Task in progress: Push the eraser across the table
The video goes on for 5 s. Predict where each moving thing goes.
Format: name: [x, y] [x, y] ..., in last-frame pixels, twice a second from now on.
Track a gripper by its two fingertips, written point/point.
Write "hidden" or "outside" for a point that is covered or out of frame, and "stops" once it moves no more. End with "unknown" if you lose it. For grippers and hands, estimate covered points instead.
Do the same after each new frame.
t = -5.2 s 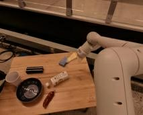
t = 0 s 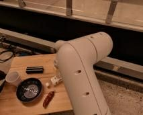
robot's right gripper: [55, 75]/[56, 74] [54, 76]/[56, 75] [50, 70]/[51, 69] [49, 71]/[50, 71] [48, 72]/[50, 72] [46, 66]/[47, 65] [46, 64]/[48, 64] [45, 68]/[46, 67] [44, 72]/[46, 71] [43, 71]/[44, 70] [43, 69]/[44, 68]

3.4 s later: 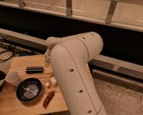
robot's right gripper: [45, 68]/[46, 67] [44, 72]/[46, 71] [44, 72]/[45, 71] [43, 69]/[44, 68] [43, 68]/[45, 67] [43, 66]/[44, 66] [43, 68]/[44, 67] [41, 69]/[45, 68] [39, 70]/[46, 68] [39, 71]/[44, 69] [44, 67]/[44, 67]

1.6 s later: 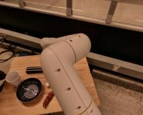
black eraser: [35, 70] [34, 70] [34, 70] [34, 70] [33, 70] [33, 70] [32, 71] [32, 71] stops
robot's right gripper: [43, 69]/[44, 68] [43, 67]/[44, 67] [43, 66]/[44, 66] [43, 68]/[44, 67] [40, 69]/[45, 68] [38, 71]/[46, 68] [40, 70]/[44, 69] [44, 67]/[44, 67] [45, 69]/[45, 68] [44, 69]/[44, 69] [40, 70]/[41, 70]

